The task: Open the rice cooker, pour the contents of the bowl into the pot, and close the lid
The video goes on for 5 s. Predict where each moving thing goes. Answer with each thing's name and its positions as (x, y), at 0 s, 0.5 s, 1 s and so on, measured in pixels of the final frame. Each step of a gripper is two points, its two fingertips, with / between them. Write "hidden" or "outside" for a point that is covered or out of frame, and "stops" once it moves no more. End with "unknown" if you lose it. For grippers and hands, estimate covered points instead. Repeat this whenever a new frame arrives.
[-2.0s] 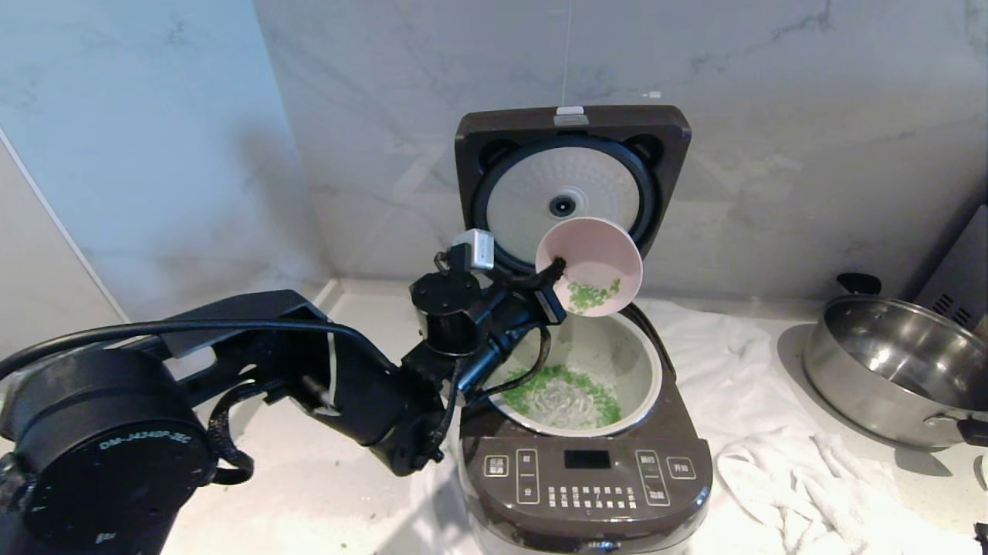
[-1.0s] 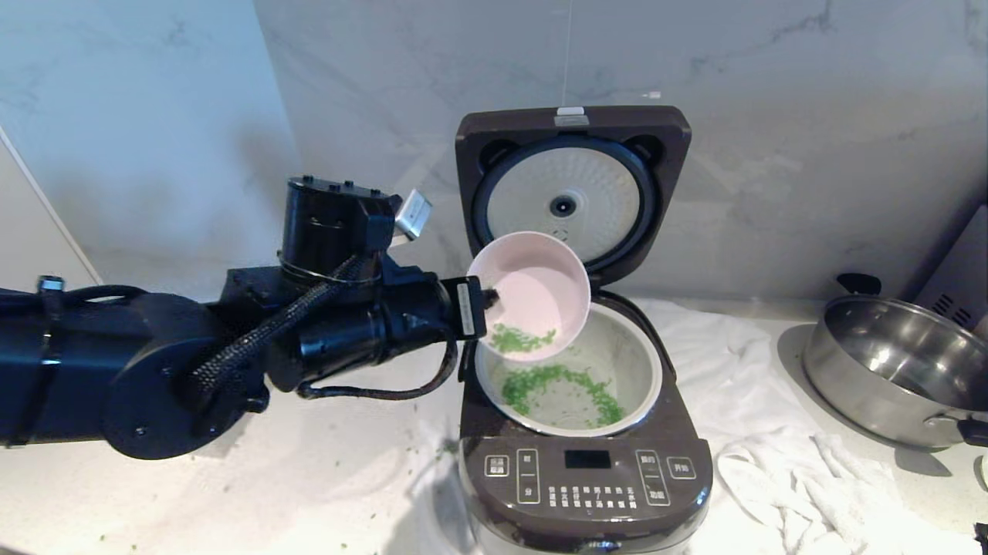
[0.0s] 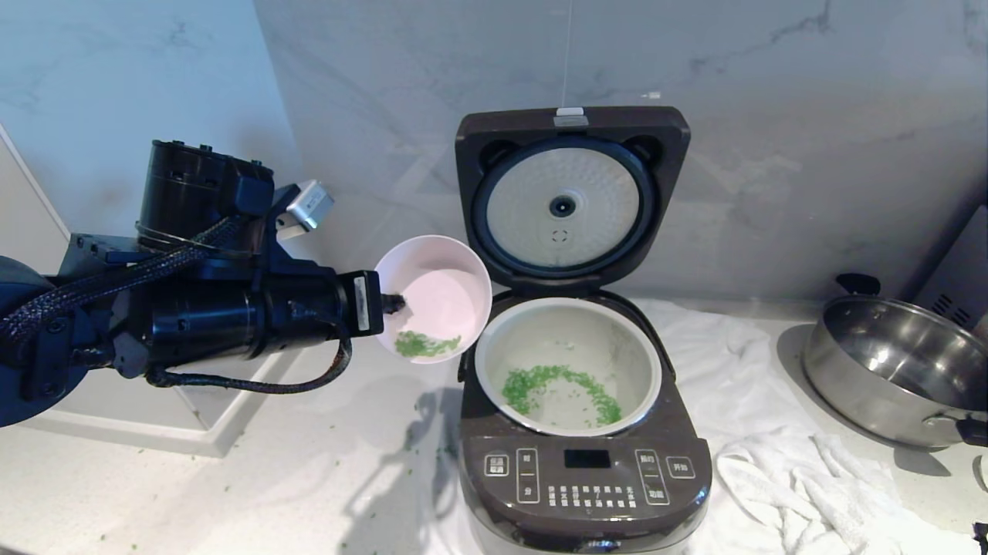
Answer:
pink bowl: (432, 299) (426, 299) (417, 304) (372, 350) (327, 396) (291, 434) (267, 454) (243, 474) (210, 479) (195, 483) (194, 484)
robot's left gripper: (393, 308)/(395, 308) (386, 309)/(389, 308) (377, 313)/(379, 313) (338, 334)/(340, 333) (288, 407)/(291, 406) (228, 482)/(230, 481) (216, 512)/(219, 511) (211, 503)/(213, 502) (164, 510)/(166, 509) (160, 513)/(162, 511) (138, 526)/(187, 497)

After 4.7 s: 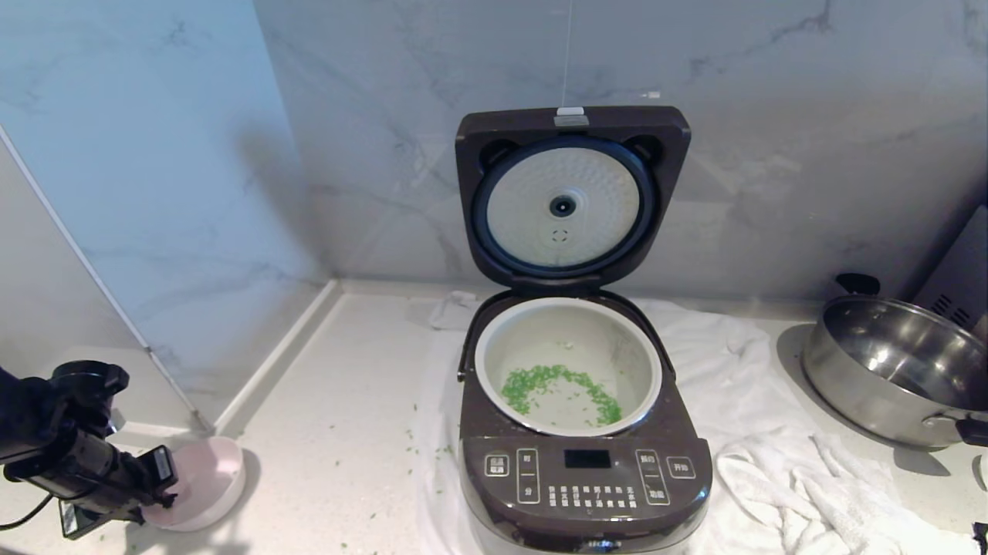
robot's left gripper: (153, 517)/(169, 508) (137, 524)/(195, 488) (137, 502)/(215, 458) (181, 511)/(264, 481) (225, 539)/(243, 541) outside (41, 538)/(44, 540) outside outside outside outside

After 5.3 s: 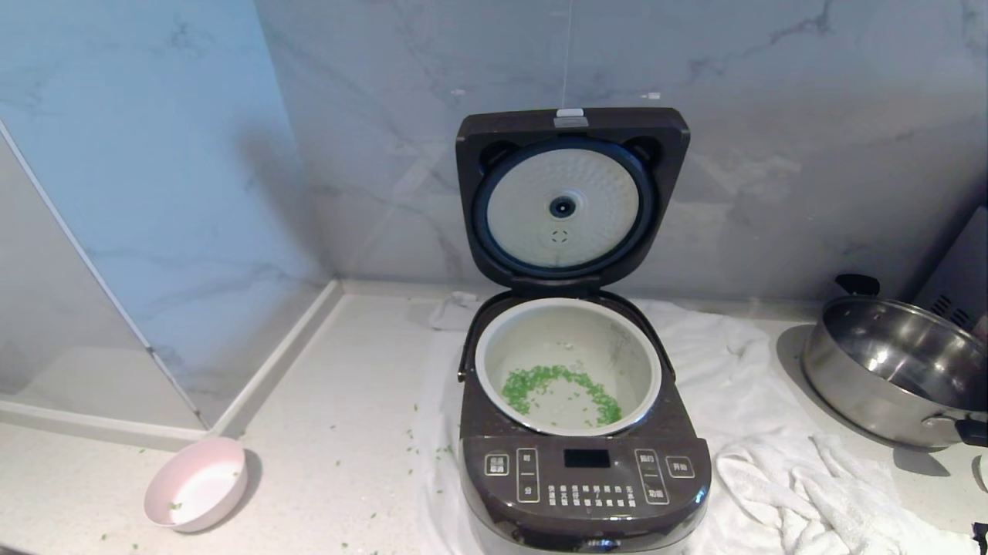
pink bowl: (195, 484) (203, 472) (212, 459) (210, 459) (354, 410) (504, 387) (562, 388) (564, 395) (567, 407) stops
chrome faucet handle: hidden hidden hidden hidden hidden (126, 370) (208, 341) (204, 346) (196, 356) stops

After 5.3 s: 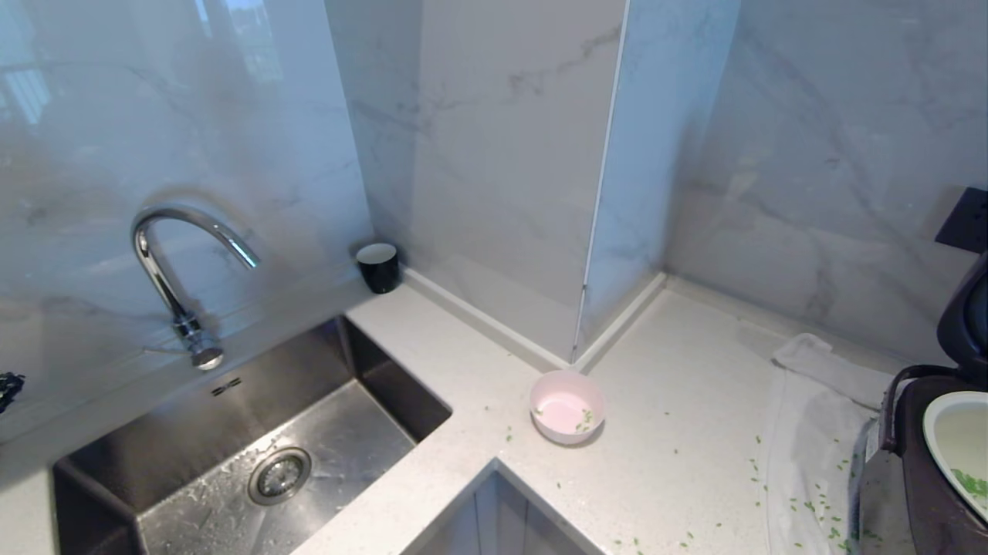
robot's left gripper: (13, 392)/(17, 391) (128, 383)/(130, 381) (141, 363)/(143, 362) (146, 360)/(148, 358) (148, 370)/(181, 350) (136, 374)/(187, 340) (131, 367)/(187, 329) (146, 356)/(170, 341) (154, 350)/(160, 345) stops

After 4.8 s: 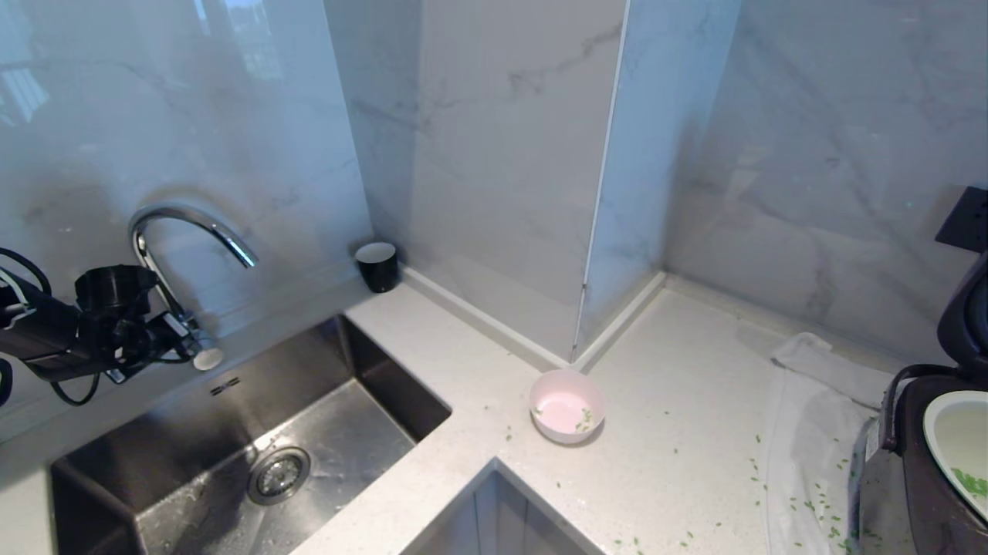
robot's left gripper: (156, 355)/(163, 351) (157, 357)/(164, 352) (157, 355)/(164, 351) (160, 355)/(166, 350) (147, 363)/(180, 342) (141, 375)/(193, 341) (156, 382)/(218, 344) (193, 378)/(228, 358) (239, 363)/(241, 362) (294, 346)/(296, 345) (361, 312)/(363, 312)

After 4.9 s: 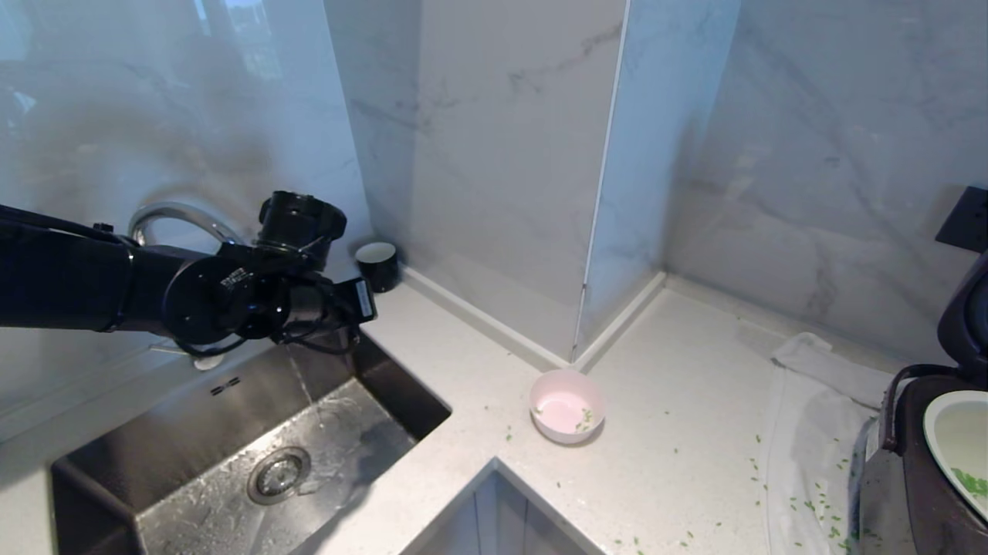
pink bowl: (567, 407) (567, 407) (567, 407) (567, 407) (567, 407) (567, 407) (572, 412) (583, 422) (593, 432) (594, 433) (591, 417)
robot's left gripper: (351, 316)/(353, 315) (414, 305)/(416, 305) (462, 323)/(464, 323) (501, 347)/(503, 347) (528, 378)/(548, 378) (520, 390)/(569, 392) (514, 406)/(572, 410) (521, 413)/(573, 418) (553, 425)/(554, 426) (553, 426)/(555, 426) (552, 411)/(553, 411)

